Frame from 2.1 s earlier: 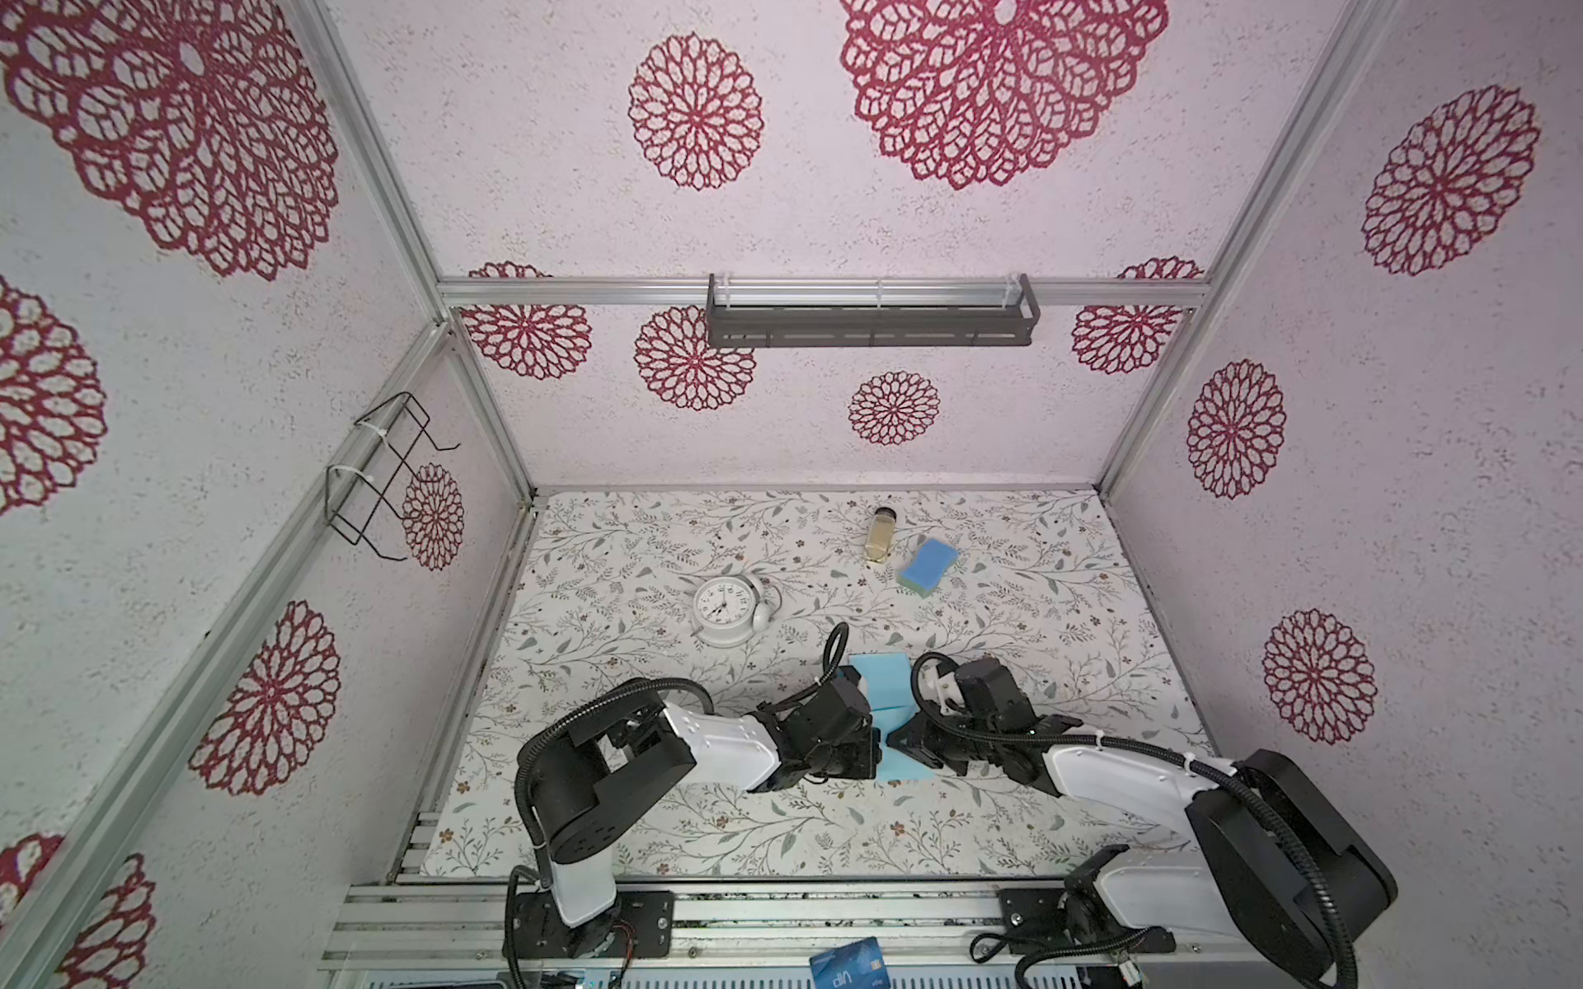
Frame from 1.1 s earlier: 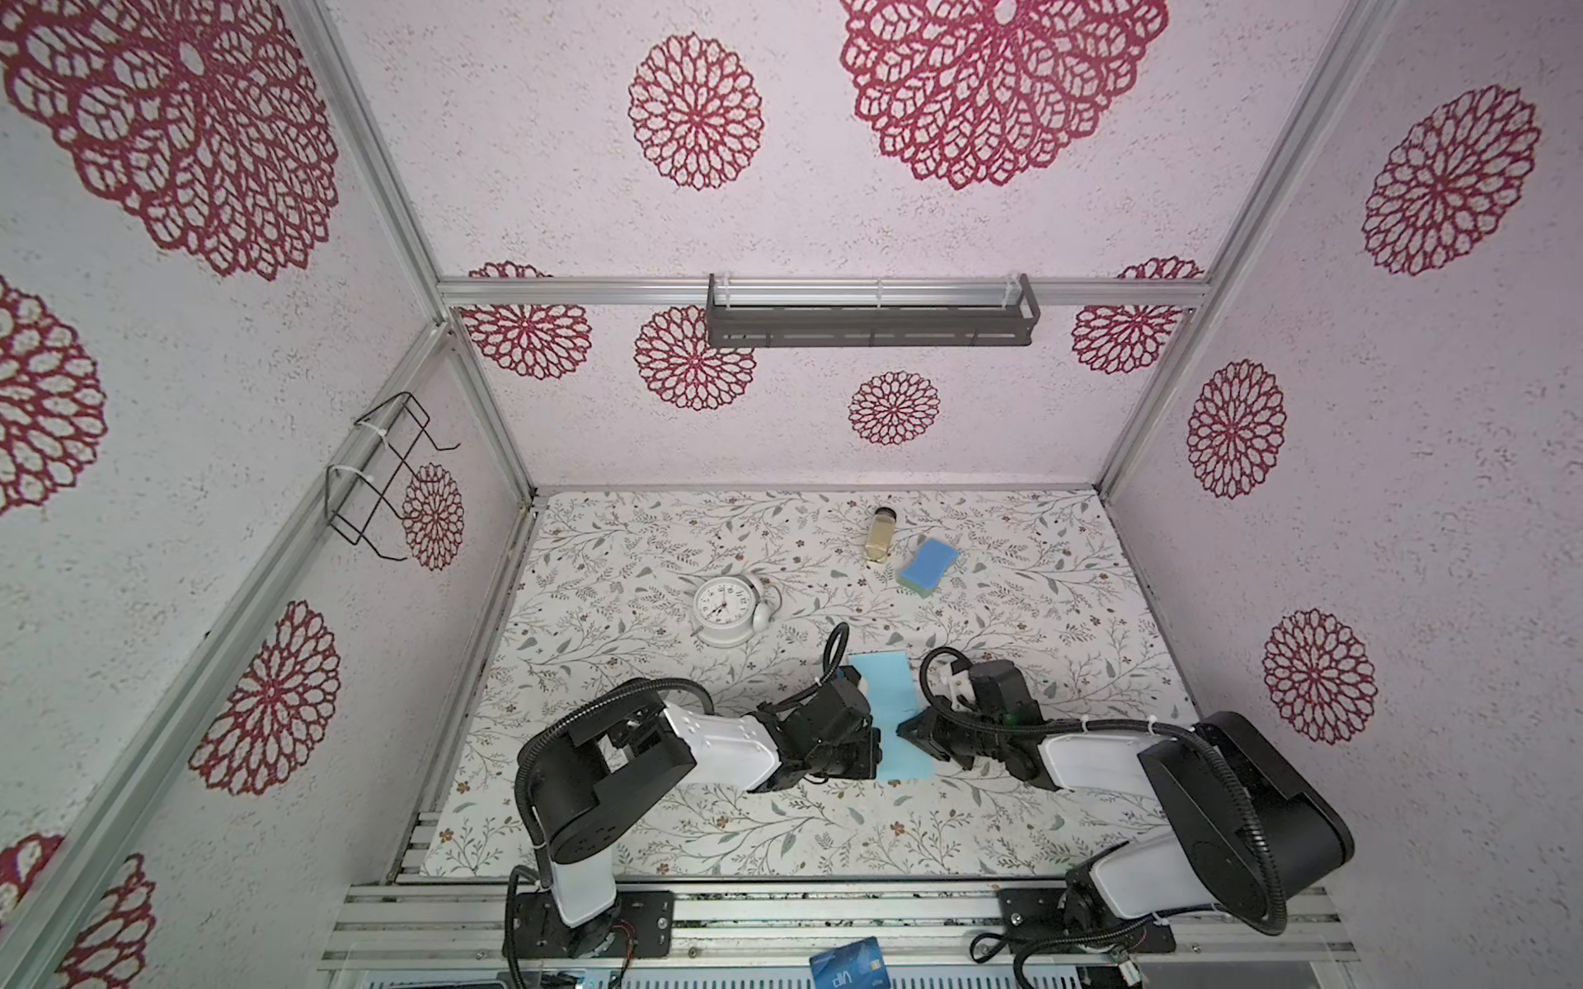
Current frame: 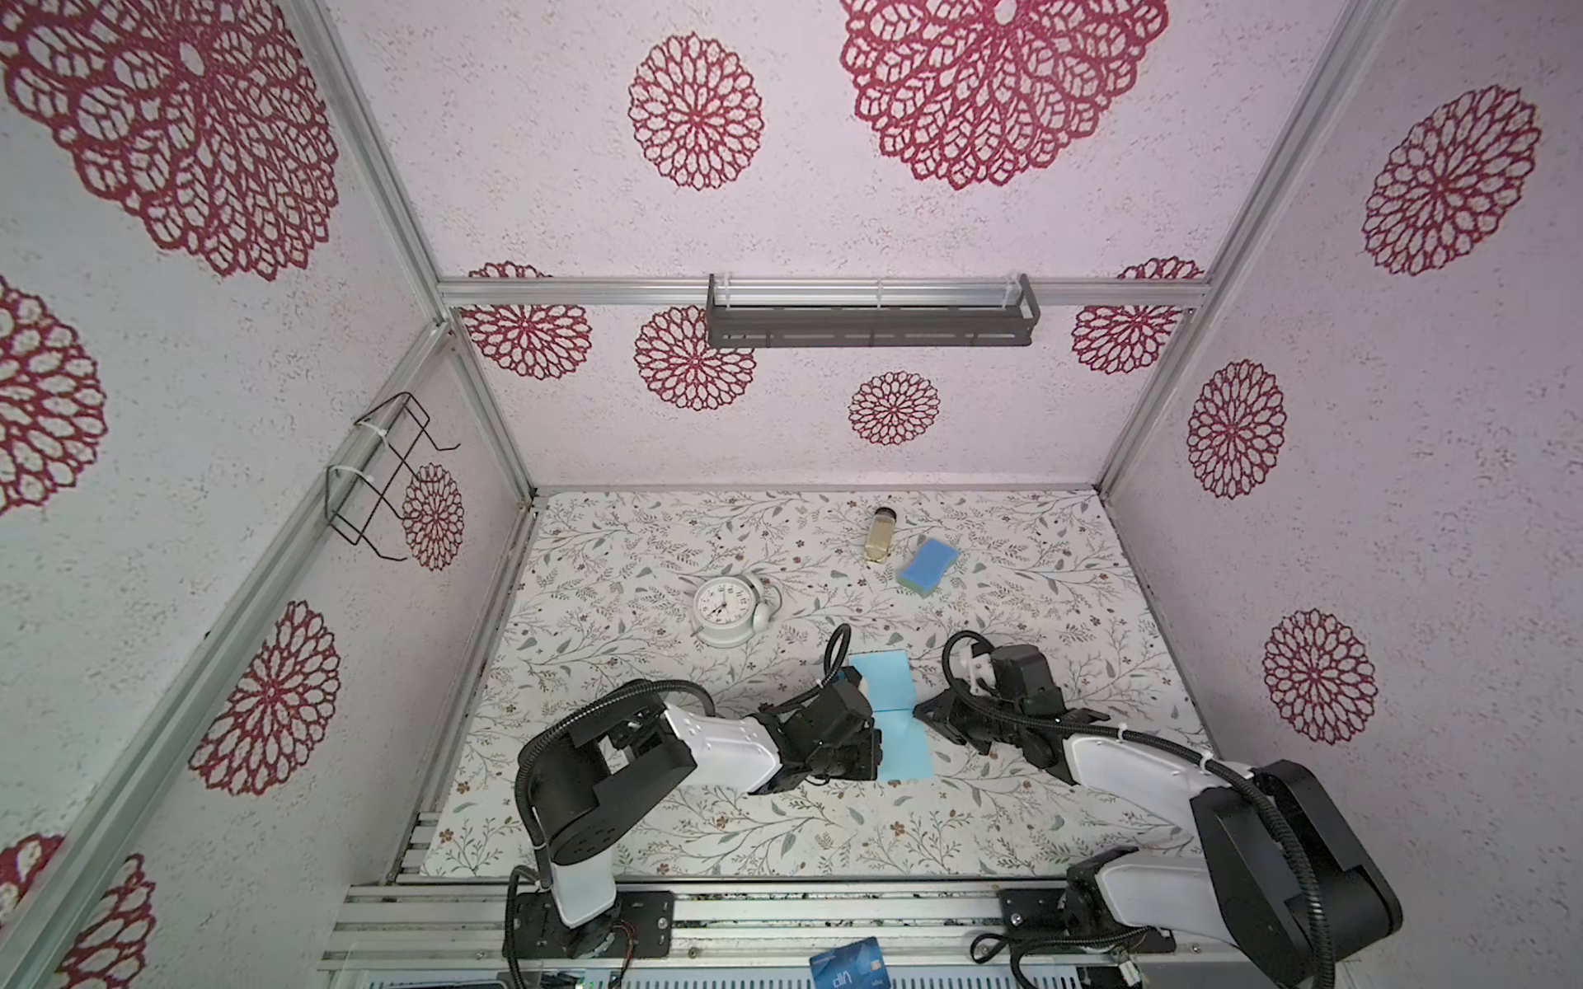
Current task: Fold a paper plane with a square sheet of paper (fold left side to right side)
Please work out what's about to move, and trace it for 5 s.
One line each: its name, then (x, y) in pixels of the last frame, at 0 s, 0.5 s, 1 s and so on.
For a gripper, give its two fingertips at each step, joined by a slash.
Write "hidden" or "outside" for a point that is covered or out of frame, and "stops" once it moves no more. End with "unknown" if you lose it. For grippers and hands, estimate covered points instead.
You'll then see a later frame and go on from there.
robot's left gripper: (879, 759)/(881, 759) (882, 761)/(883, 761) (883, 761)/(885, 762) (886, 764)/(887, 764) (887, 765)/(888, 766) (888, 775)/(889, 775) (890, 786)/(891, 786) (865, 788)/(866, 788) (886, 757)/(887, 757) (891, 767)/(892, 767) (892, 768)/(893, 768)
robot's right gripper: (914, 711)/(915, 712) (902, 731)/(903, 732) (923, 708)/(924, 709) (921, 706)/(922, 707) (902, 734)/(902, 735) (901, 733)/(902, 734) (901, 733)/(902, 734) (907, 735)/(908, 736) (907, 744)/(908, 745) (904, 743)/(905, 744) (906, 725)/(907, 726)

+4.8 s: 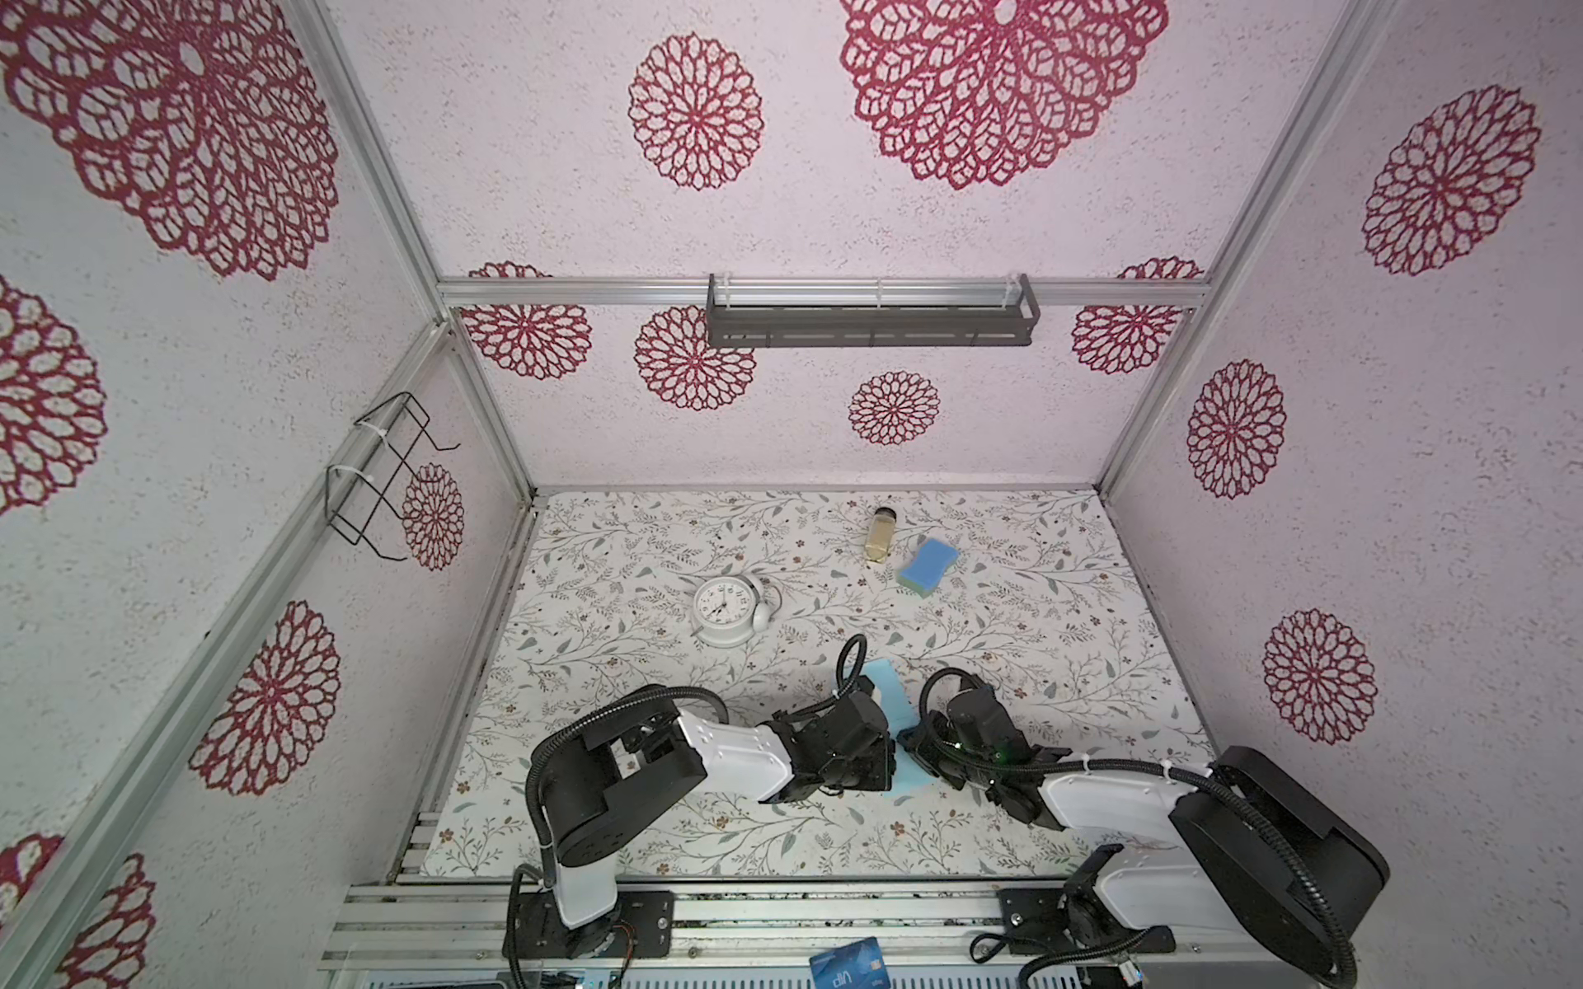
light blue paper sheet: (893, 727) (893, 727) (890, 724) (890, 722) (890, 722) (889, 722) (885, 720) (881, 719) (877, 719) (846, 716) (822, 731)
robot's left gripper: (892, 768)/(893, 768) (893, 769)/(894, 769) (894, 742)/(897, 742) (830, 692)/(868, 687) (825, 706)/(863, 700) (835, 703)/(871, 696) (838, 703)/(875, 695) (851, 705)/(876, 698) (861, 697)/(863, 697) (829, 647)/(830, 647) (837, 721)/(855, 727)
robot's right gripper: (901, 736)/(902, 737) (911, 698)/(912, 699) (929, 708)/(930, 709) (938, 745)/(939, 745) (918, 727)/(919, 728) (898, 721)/(899, 721) (905, 724)/(906, 725) (905, 722)/(907, 723) (912, 715)/(913, 716) (936, 720)/(937, 721) (952, 738)/(953, 739)

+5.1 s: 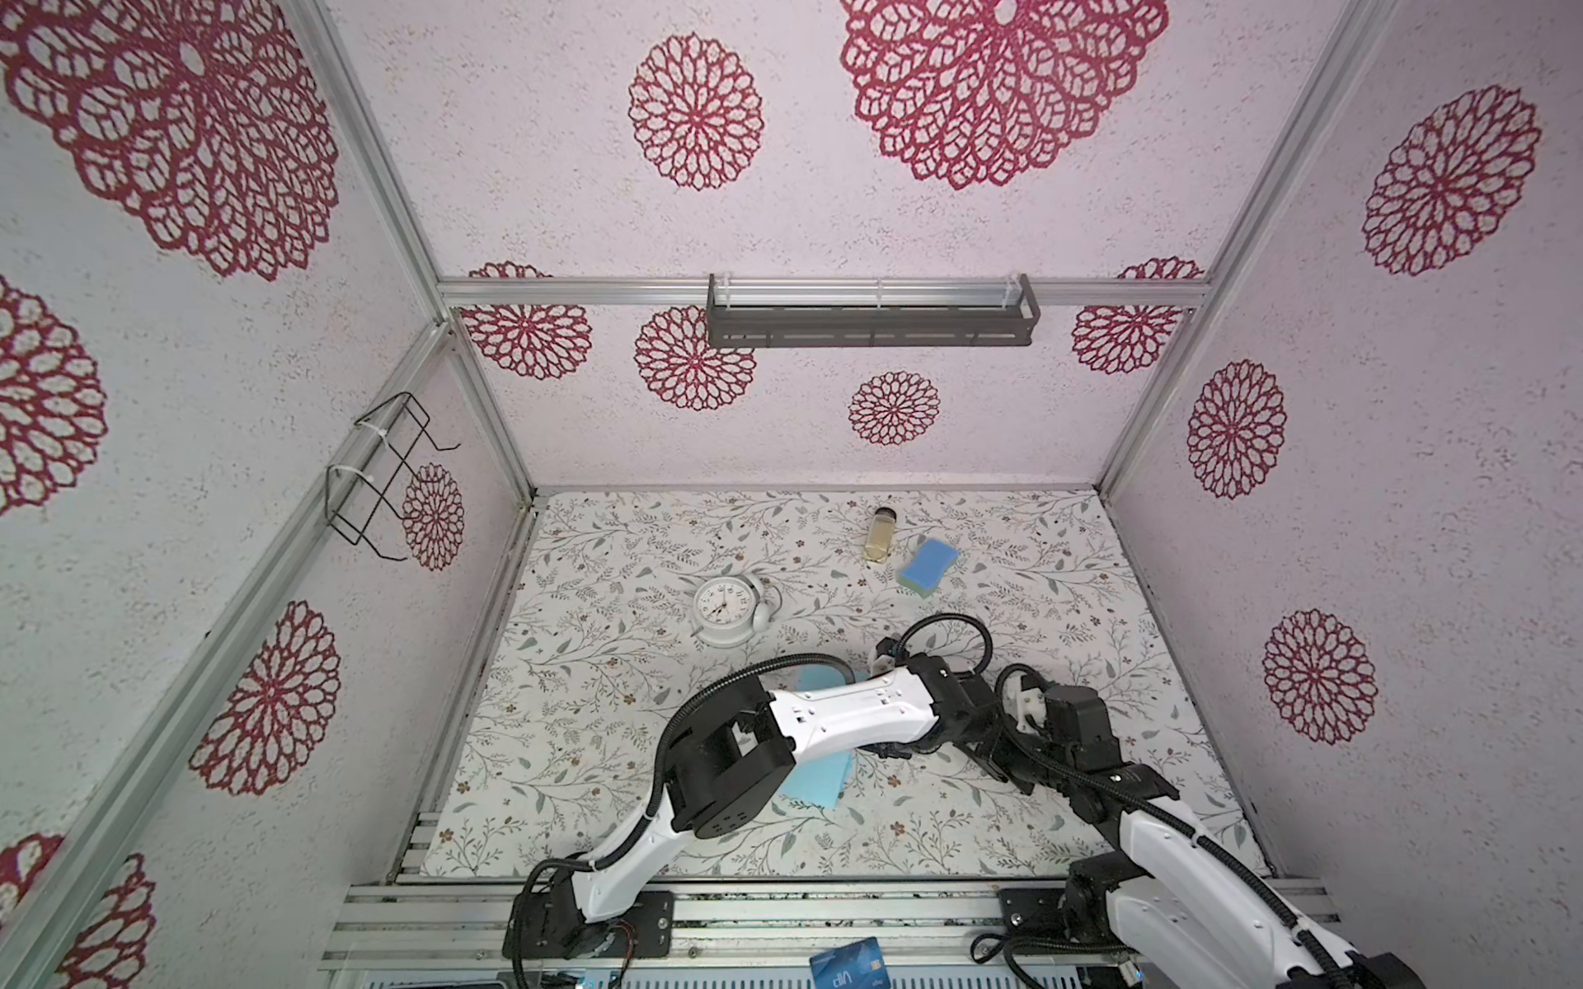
robot's left gripper: (835, 722)/(862, 729) (816, 686)/(869, 683) (782, 704)/(828, 697) (786, 731)/(828, 723) (820, 754)/(852, 751) (791, 718)/(845, 706) (766, 687)/(822, 667) (692, 670)/(742, 638) (645, 650)/(697, 613) (657, 656)/(705, 619) (726, 633)/(745, 620)
robot's right gripper: (954, 740)/(955, 741) (952, 742)/(956, 746) (940, 731)/(941, 733) (897, 721)/(898, 722) (868, 695)/(870, 695) (888, 704)/(905, 708) (894, 756)/(917, 752) (873, 787)/(898, 773) (853, 809)/(881, 782) (842, 800)/(865, 773) (845, 783)/(846, 782)

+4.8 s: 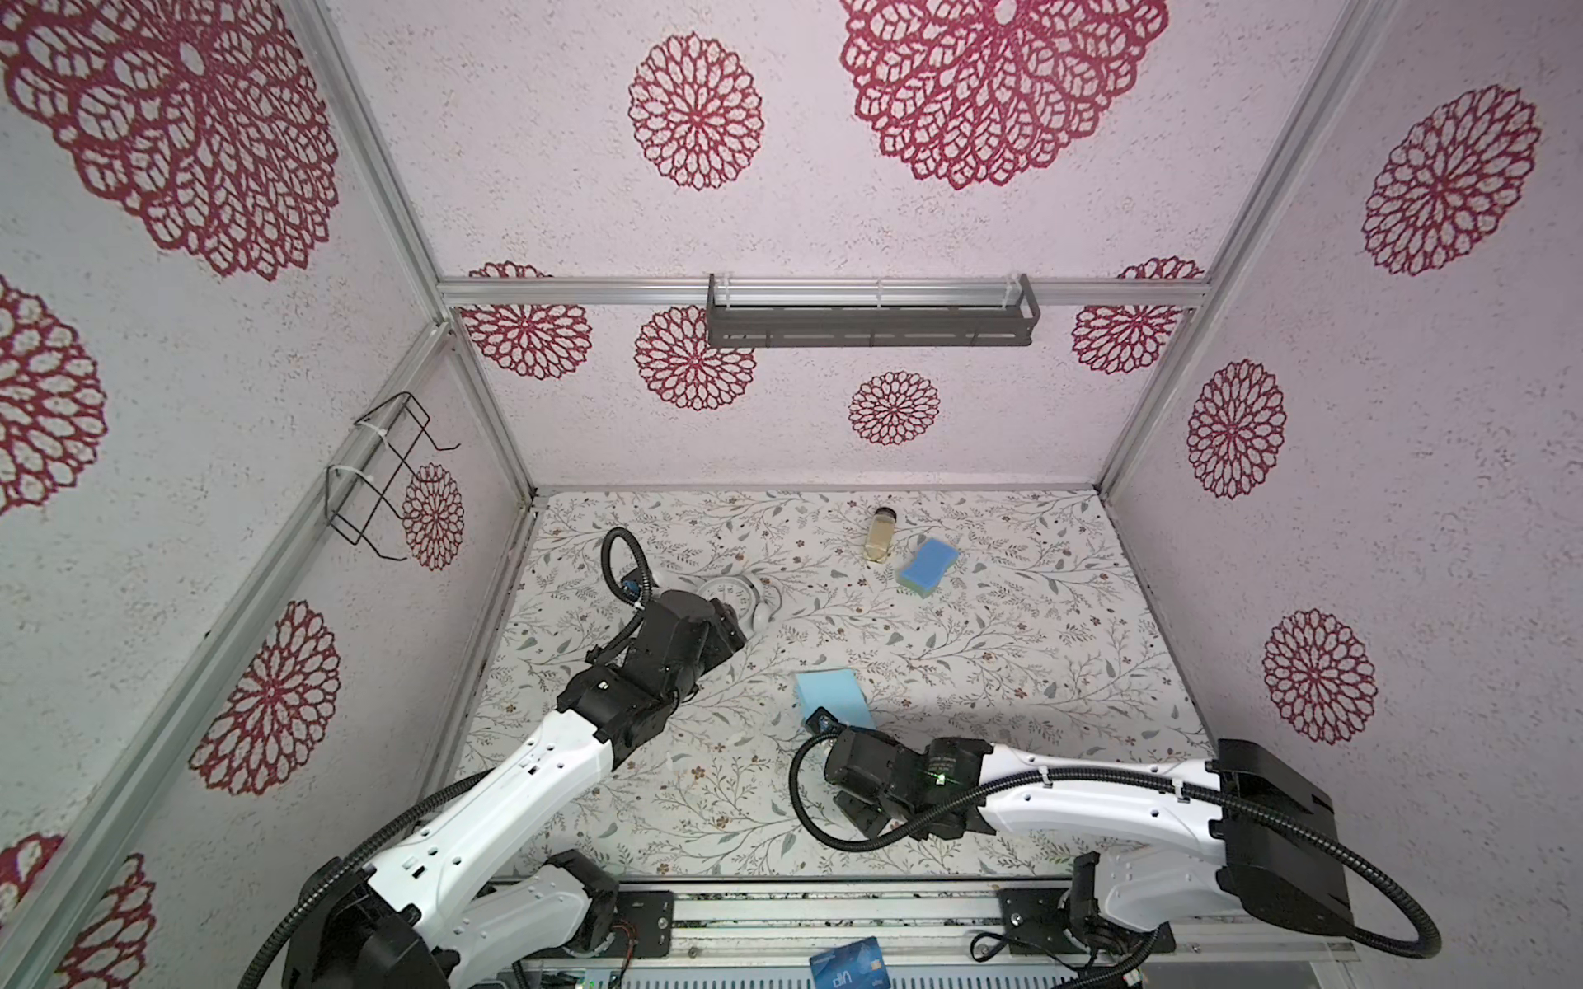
robot's left gripper: (689, 640)/(731, 611) (774, 645)/(776, 644) (824, 685)/(826, 684) (815, 706)/(817, 705) (816, 705)/(817, 705) (816, 705)/(817, 705) (816, 705)/(818, 705) (818, 705)/(820, 704) (815, 705)/(816, 705) (812, 693)/(814, 692) (826, 724)/(827, 724)
robot's right gripper: (850, 782)/(852, 780) (836, 782)/(838, 781) (833, 780)/(834, 779) (841, 780)/(842, 779) (843, 755)/(844, 754) stops

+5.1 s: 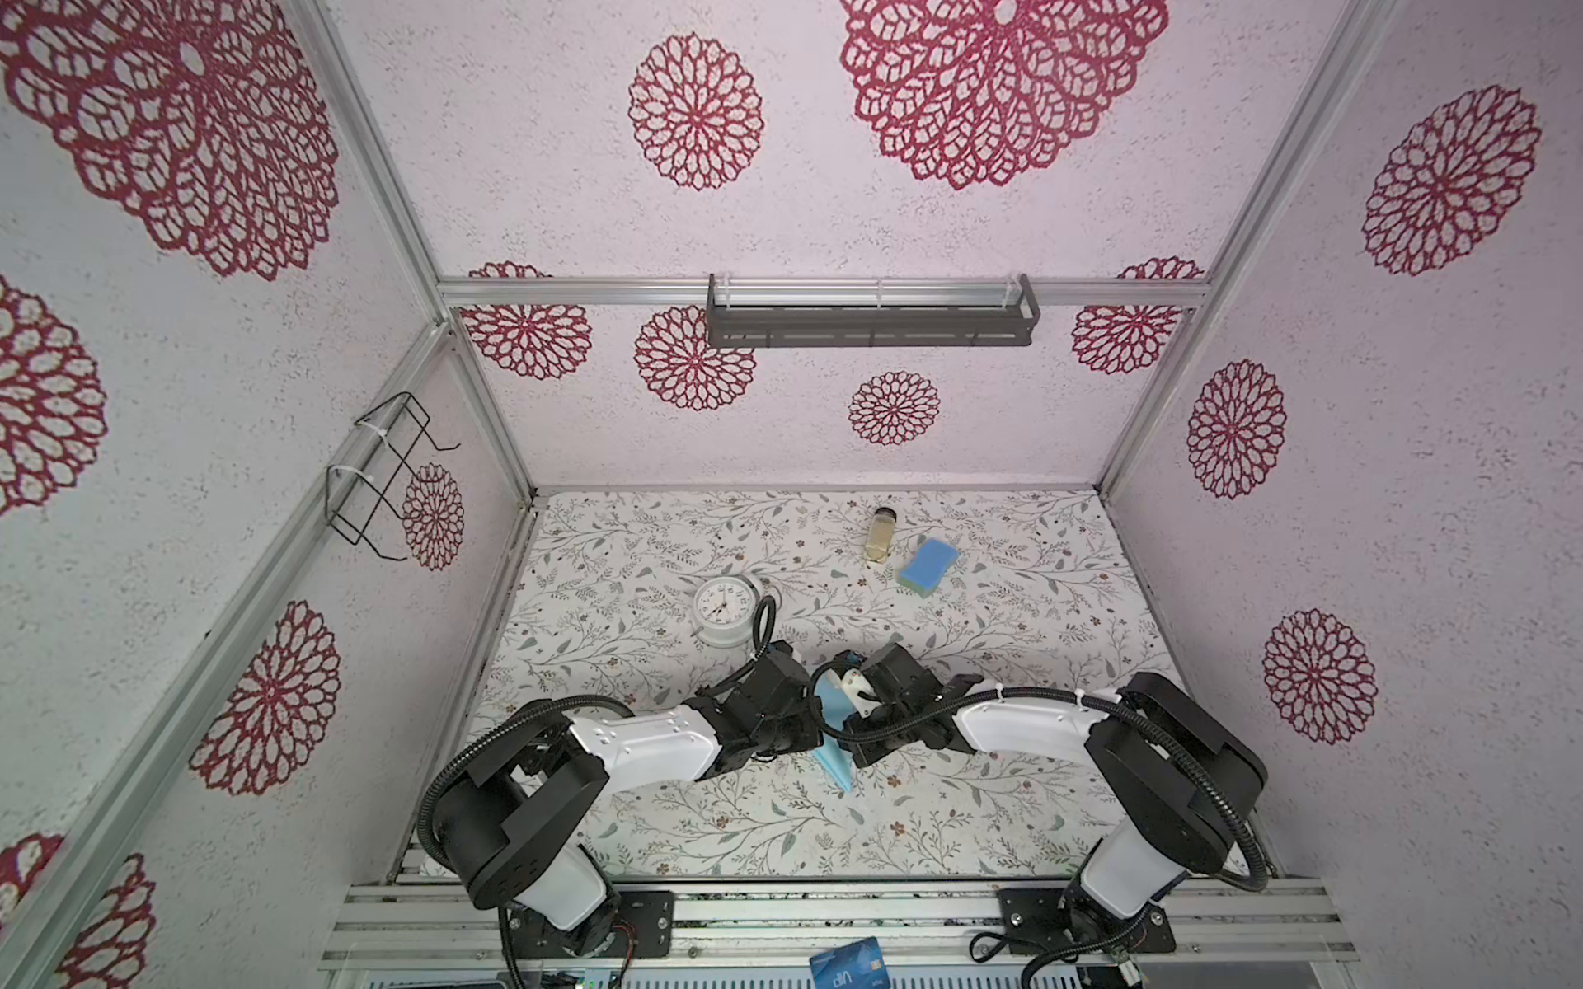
robot's left gripper: (823, 727)/(825, 727) (819, 738)/(820, 738) (821, 741)/(822, 741) (824, 744)/(825, 744) (824, 744)/(825, 743) (819, 748)/(820, 748) (814, 751)/(816, 750) (818, 743)/(819, 743) (826, 761)/(827, 761) stops
robot's right gripper: (841, 743)/(842, 742) (841, 744)/(842, 743) (837, 741)/(850, 735) (840, 776)/(867, 768) (835, 781)/(857, 775) (841, 783)/(858, 779) (837, 773)/(850, 769) (839, 770)/(849, 767) (840, 768)/(849, 765) (844, 769)/(860, 765) (839, 781)/(864, 773)

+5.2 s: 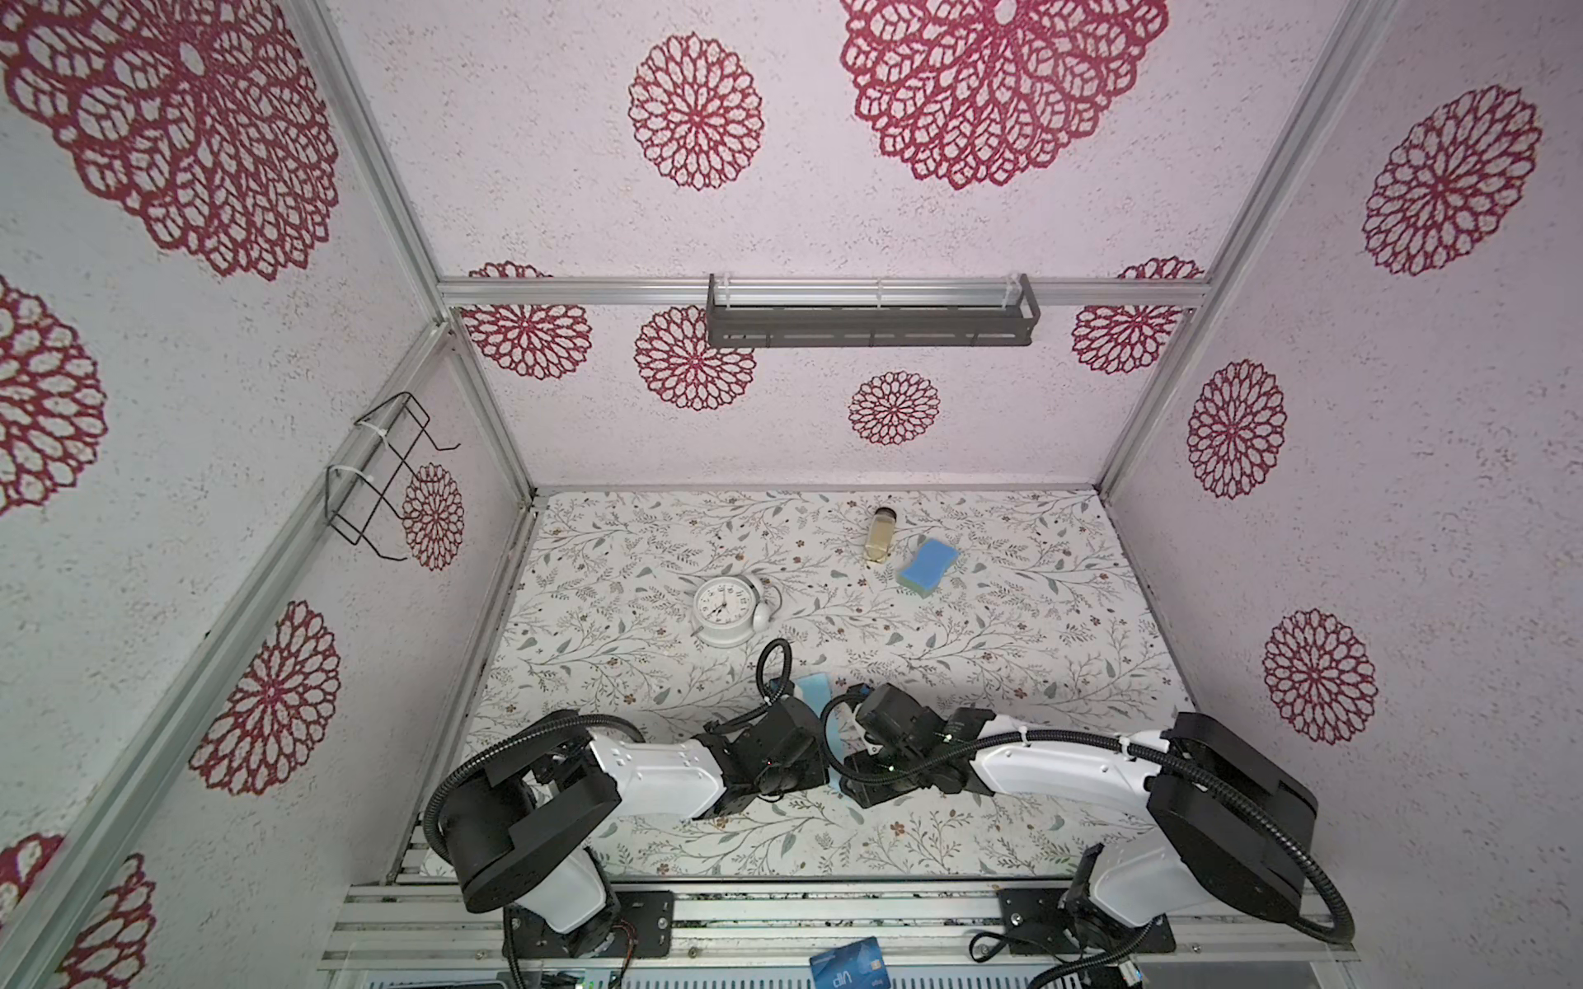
robot's right gripper: (842, 789)/(865, 780) (845, 786)/(857, 781) (845, 784)/(853, 781) (844, 783)/(850, 780) (838, 759)/(840, 759) (827, 770)/(829, 770) (828, 776)/(829, 776) (848, 780)/(849, 780) (876, 793)/(877, 793) (841, 764)/(843, 764) (843, 772)/(845, 773)

